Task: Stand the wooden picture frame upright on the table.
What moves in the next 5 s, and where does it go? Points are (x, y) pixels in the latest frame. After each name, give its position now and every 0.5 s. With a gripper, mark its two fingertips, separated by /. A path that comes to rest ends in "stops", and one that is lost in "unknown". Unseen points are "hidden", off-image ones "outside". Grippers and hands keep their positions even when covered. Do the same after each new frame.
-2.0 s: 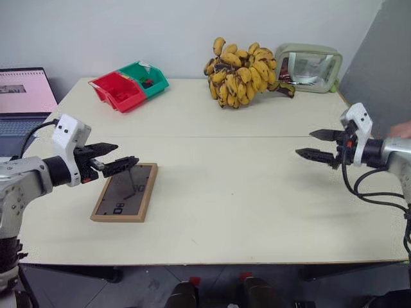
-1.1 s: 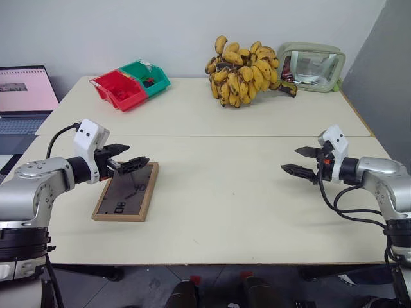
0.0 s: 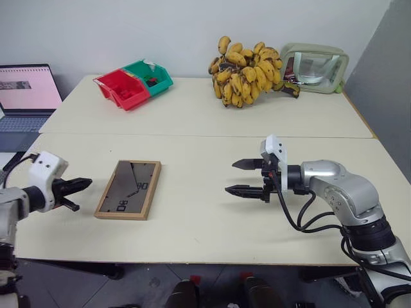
wooden picture frame: (130, 189) (136, 187) (164, 193) (167, 197) (194, 195) (225, 197) (233, 197) (231, 197) (231, 197) (224, 197) (221, 196)
left gripper: (92, 182)/(91, 180) (119, 180)/(118, 178) (146, 185)/(145, 183) (145, 198)/(143, 196) (174, 193)/(173, 191) (204, 197)/(203, 195) (209, 197)/(207, 195) (189, 181)/(188, 180) (205, 194)/(203, 193) (217, 201)/(213, 202) (224, 208)/(219, 210)
right gripper: (225, 189)/(232, 165) (231, 195)/(239, 172) (245, 194)/(255, 172) (248, 190)/(259, 169) (250, 191)/(261, 171) (265, 190)/(276, 171) (267, 190)/(279, 171) (274, 193)/(278, 182) (260, 196)/(262, 192) (248, 201)/(249, 200) (244, 202)/(245, 200)

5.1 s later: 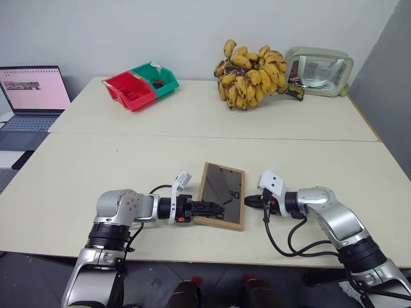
wooden picture frame: (220, 196) (223, 181) (215, 131) (215, 123) (217, 127) (219, 131) (215, 138) (222, 144) (227, 153) (228, 153) (224, 135)
left gripper: (225, 210)/(220, 211) (223, 196)/(220, 198) (216, 150)/(213, 153) (217, 144)/(215, 147) (218, 147)/(215, 151) (218, 151)/(216, 154) (214, 155)/(211, 158) (220, 155)/(217, 158) (225, 164)/(222, 168) (215, 160)/(211, 167) (193, 159)/(180, 160)
right gripper: (243, 201)/(245, 200) (250, 186)/(252, 183) (251, 144)/(258, 133) (214, 129)/(225, 112) (220, 135)/(231, 119) (227, 142)/(236, 126) (270, 174)/(277, 148) (262, 124)/(254, 151) (245, 138)/(245, 157) (244, 143)/(246, 155) (238, 137)/(241, 143)

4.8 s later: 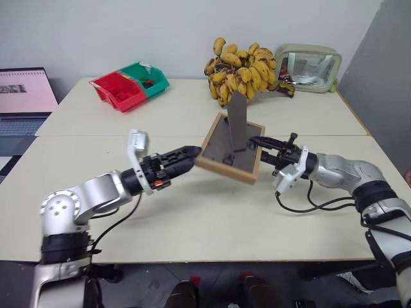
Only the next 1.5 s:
wooden picture frame: (231, 147) (214, 116) (205, 147) (208, 147)
left gripper: (202, 149)/(196, 160) (180, 175)/(157, 160) (184, 181)/(160, 167) (182, 183)/(159, 169)
right gripper: (249, 139)/(250, 152) (220, 135)/(227, 129) (215, 165)/(220, 157) (228, 180)/(236, 166)

